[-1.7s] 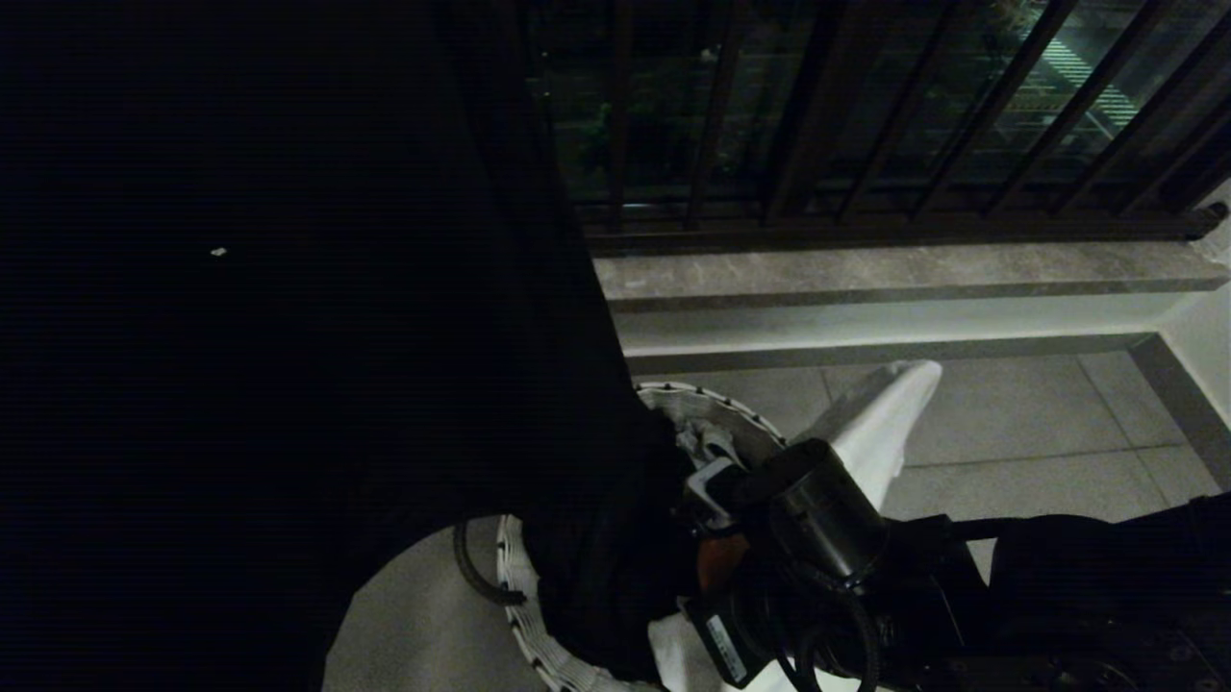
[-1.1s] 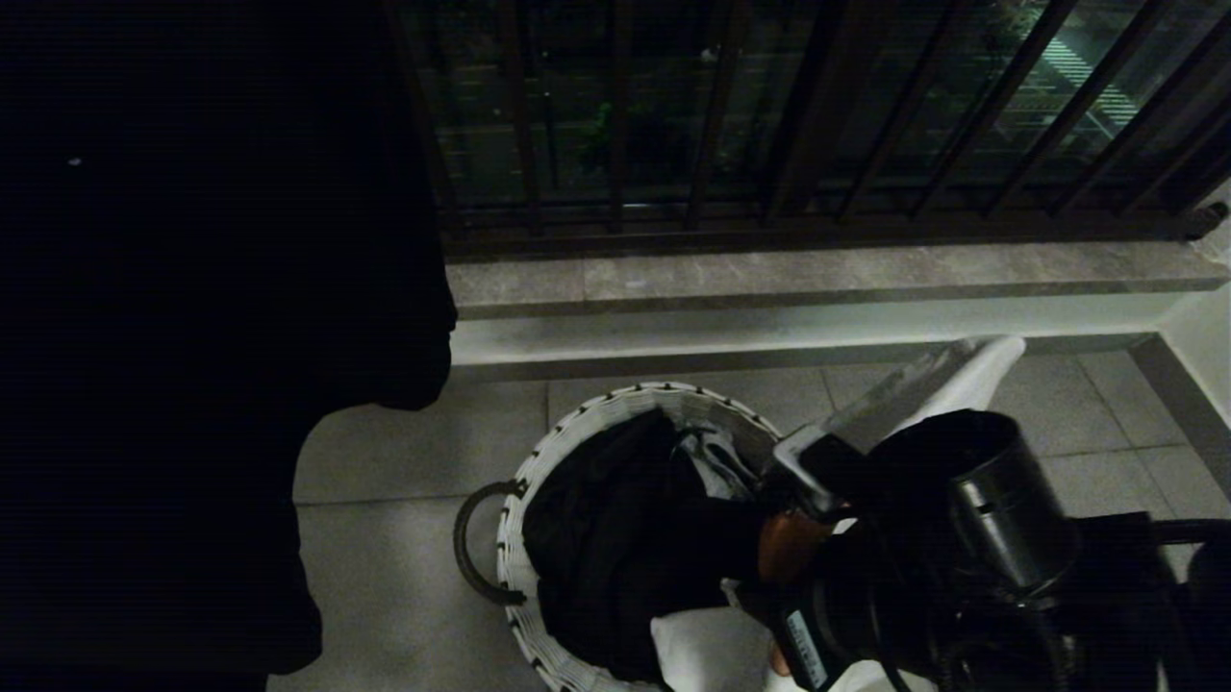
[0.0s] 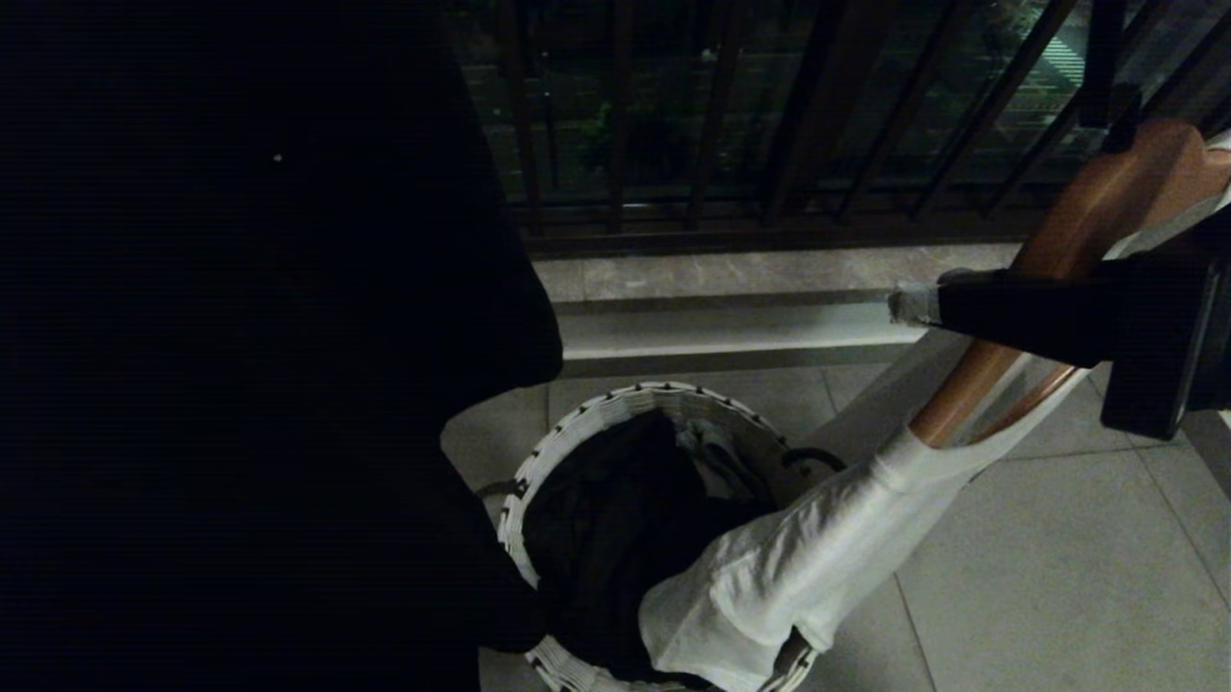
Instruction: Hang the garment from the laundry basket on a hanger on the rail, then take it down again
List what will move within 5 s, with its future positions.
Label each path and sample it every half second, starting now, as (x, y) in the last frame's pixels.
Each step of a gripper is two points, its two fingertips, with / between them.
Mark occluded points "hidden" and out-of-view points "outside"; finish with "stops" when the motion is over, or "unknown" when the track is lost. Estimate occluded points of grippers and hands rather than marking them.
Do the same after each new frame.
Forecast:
white printed T-shirt: (866, 504) (886, 491) (906, 481) (926, 481) (964, 500) (992, 530) (1012, 549) (1030, 558) (1040, 568) (1048, 573) (1048, 575)
wooden hanger with black hook: (1068, 292) (1109, 275) (1146, 259) (1162, 260) (1182, 276) (1193, 293) (1201, 305) (1206, 315) (1211, 335) (1219, 350) (1220, 352)
robot's right gripper: (917, 311)/(960, 294) (996, 235)/(1038, 227) (1023, 220)/(1063, 214) (1045, 212)/(1084, 207) (1069, 208)/(1106, 204) (1075, 227)/(1111, 221) (1080, 232)/(1115, 226) (1084, 242)/(1119, 234) (1091, 263)/(1125, 252) (1122, 252)/(1154, 243) (1133, 252)/(1164, 243)

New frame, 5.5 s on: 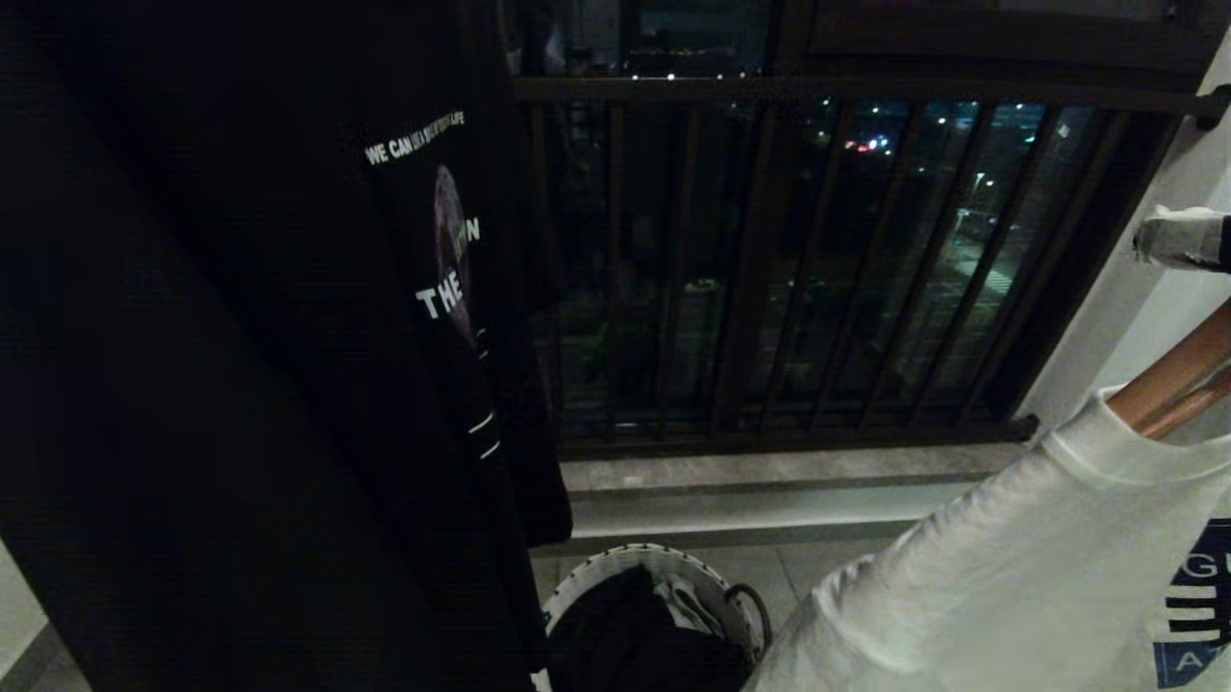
white printed T-shirt: (1048, 577) (1048, 577) (1048, 577) (1053, 575) (1058, 573) (1058, 573) (1058, 573) (1058, 572) (1056, 566) (1049, 554) (1023, 532)
wooden hanger with black hook: (1221, 354) (1221, 354) (1221, 354) (1223, 358) (1225, 363) (1225, 363) (1225, 363) (1225, 361) (1225, 354) (1223, 334) (1205, 288)
robot's right gripper: (1146, 247)/(1176, 238) (1144, 245)/(1175, 235) (1147, 245)/(1177, 235) (1172, 239)/(1200, 230) (1178, 238)/(1205, 229) (1180, 235)/(1207, 226) (1183, 231)/(1210, 223) (1185, 229)/(1211, 220) (1184, 227)/(1211, 219) (1184, 198)/(1212, 195) (1134, 164)/(1165, 174)

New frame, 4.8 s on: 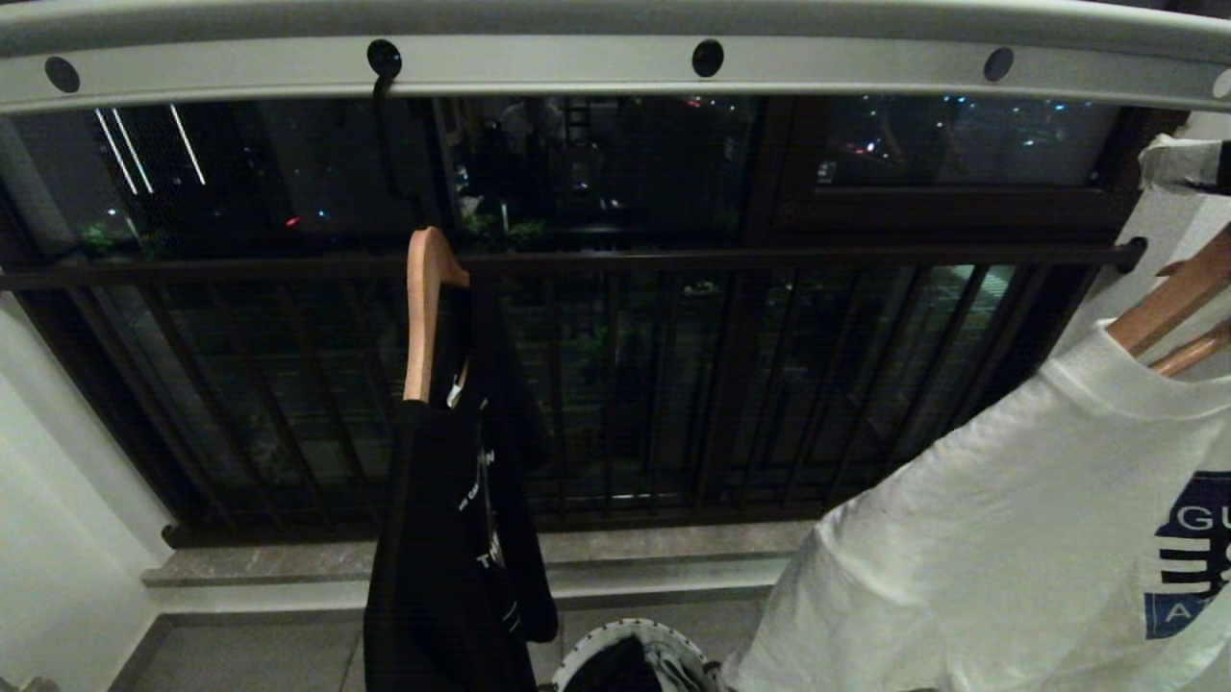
white printed T-shirt: (1029, 538) (1013, 522) (1035, 539) (1039, 520) (996, 505) (943, 493) (917, 493) (897, 496) (878, 499) (863, 496) (848, 492)
wooden hanger with black hook: (1212, 298) (1196, 274) (1209, 327) (1196, 336) (1148, 317) (1092, 293) (1055, 294) (1022, 300) (989, 307) (967, 304) (947, 300)
robot's right gripper: (1152, 177)/(1185, 178) (1120, 160)/(1142, 176) (1157, 225)/(1149, 245) (1174, 245)/(1126, 272) (1097, 273)/(1050, 294) (1062, 260)/(1007, 281) (1007, 272)/(963, 292) (989, 282)/(945, 301) (967, 285)/(930, 298) (949, 273)/(915, 285) (924, 277)/(893, 288)

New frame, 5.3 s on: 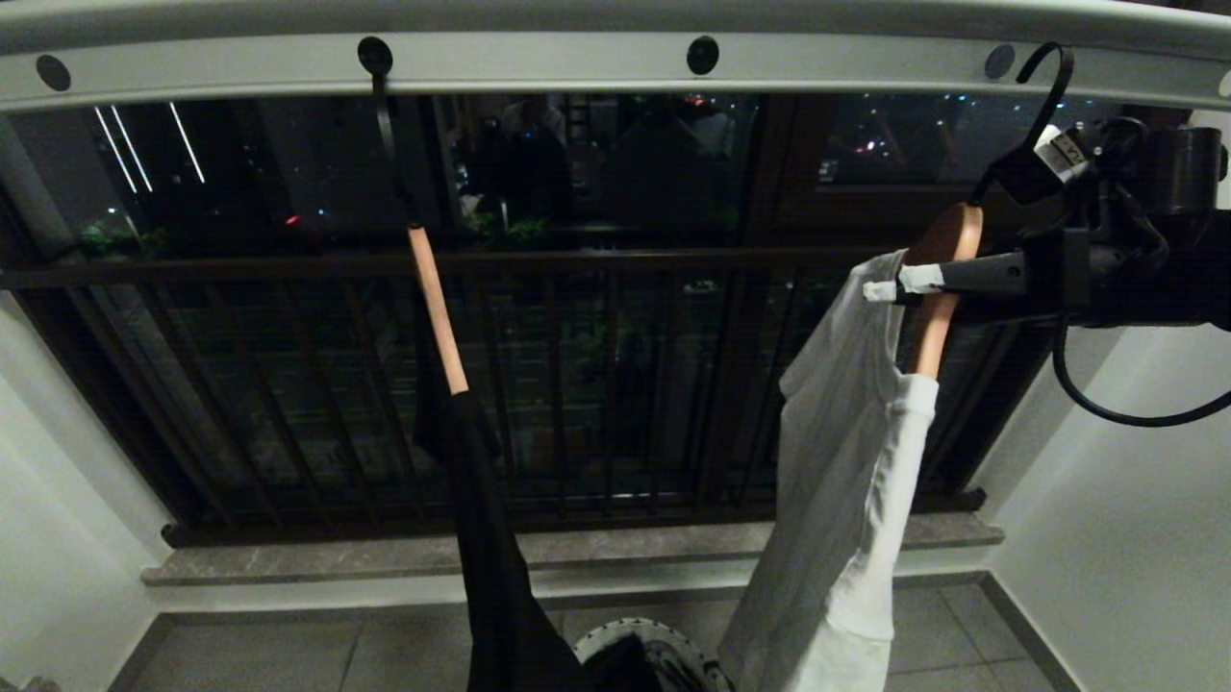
white printed T-shirt: (841, 490) (829, 481) (823, 479) (830, 471) (819, 472) (805, 481) (820, 486) (855, 497) (882, 503) (877, 500) (860, 495)
wooden hanger with black hook: (937, 298) (924, 290) (919, 285) (926, 275) (905, 277) (888, 290) (891, 297) (921, 306) (949, 318) (943, 315) (925, 308)
robot's right gripper: (913, 278)/(883, 289) (901, 269)/(872, 280) (904, 264)/(877, 275) (905, 253)/(881, 264) (882, 255)/(860, 267) (869, 274)/(848, 285) (871, 280)/(846, 294) (893, 282)/(850, 307) (970, 285)/(912, 318) (1056, 299)/(989, 337) (1109, 322)/(1061, 345)

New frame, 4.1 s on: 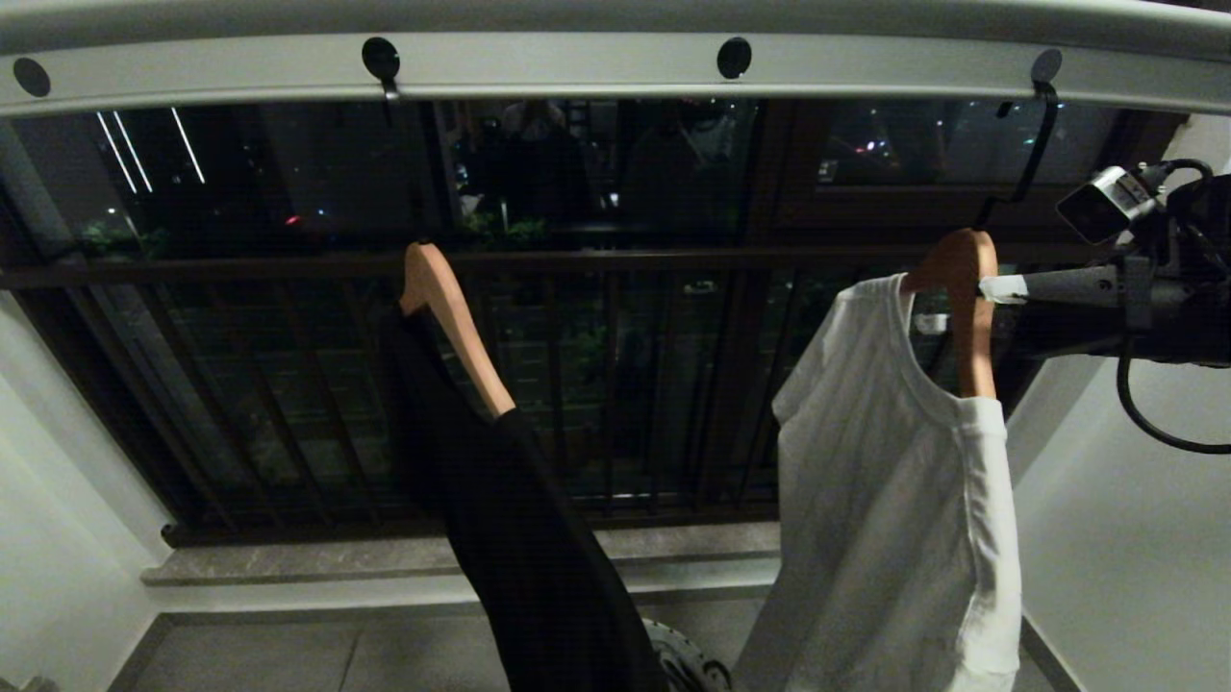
white printed T-shirt: (889, 504) (872, 499) (856, 494) (844, 490) (849, 490) (870, 496) (893, 503) (886, 502) (861, 494) (840, 487) (859, 492)
wooden hanger with black hook: (956, 321) (938, 313) (920, 306) (908, 300) (918, 302) (938, 311) (959, 322) (951, 321) (926, 310) (903, 300) (925, 304)
robot's right gripper: (996, 288)/(934, 322) (1075, 306)/(1005, 346) (1129, 323)/(1086, 342) (1212, 345)/(1207, 345) outside outside outside outside outside outside outside

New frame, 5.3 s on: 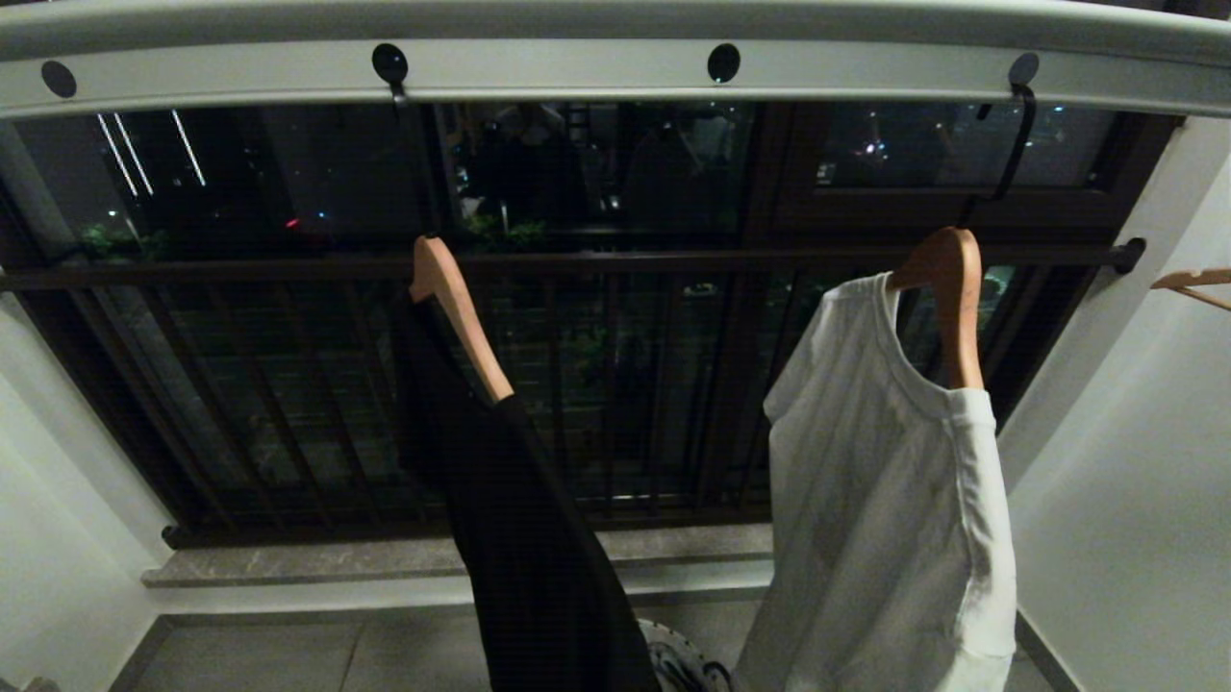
white printed T-shirt: (881, 496) (895, 503) (875, 496) (851, 492) (842, 486) (864, 492) (887, 500) (891, 502) (862, 495) stops
wooden hanger with black hook: (944, 313) (959, 322) (939, 315) (917, 305) (906, 300) (929, 303) (950, 316) (951, 319) (926, 310) (911, 302) (917, 302)

